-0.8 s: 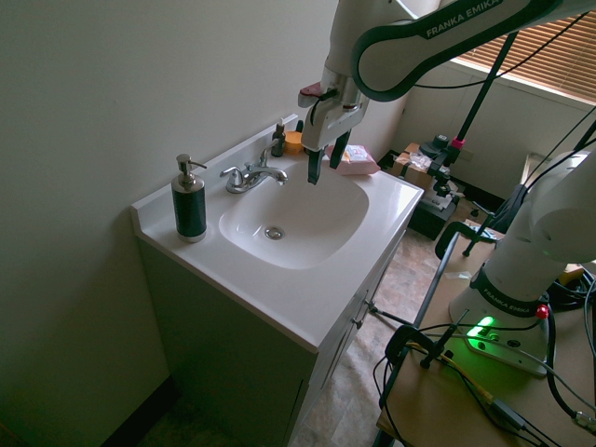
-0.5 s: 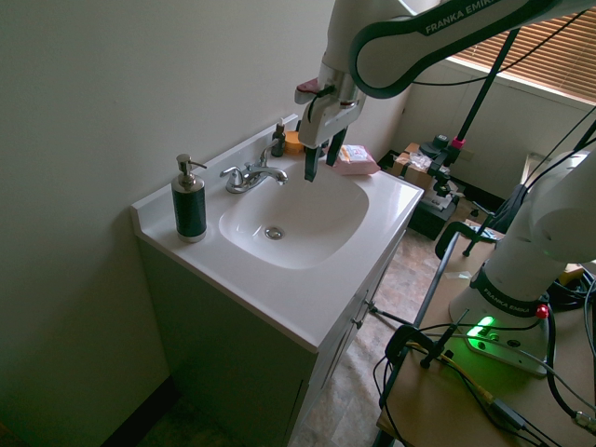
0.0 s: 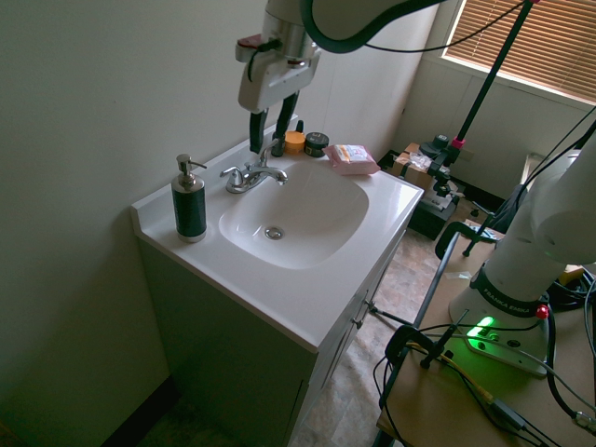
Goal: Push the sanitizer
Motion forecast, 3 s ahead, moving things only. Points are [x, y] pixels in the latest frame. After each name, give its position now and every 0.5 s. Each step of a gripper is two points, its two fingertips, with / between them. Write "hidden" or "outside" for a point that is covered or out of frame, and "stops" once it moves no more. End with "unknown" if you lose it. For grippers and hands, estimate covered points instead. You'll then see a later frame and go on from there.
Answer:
robot gripper: [255, 152]/[278, 139] [198, 153]/[221, 139] [190, 155]/[207, 146] [187, 158]/[196, 153] [185, 162]/[188, 160] [187, 157]/[190, 155] [193, 117]/[197, 116]

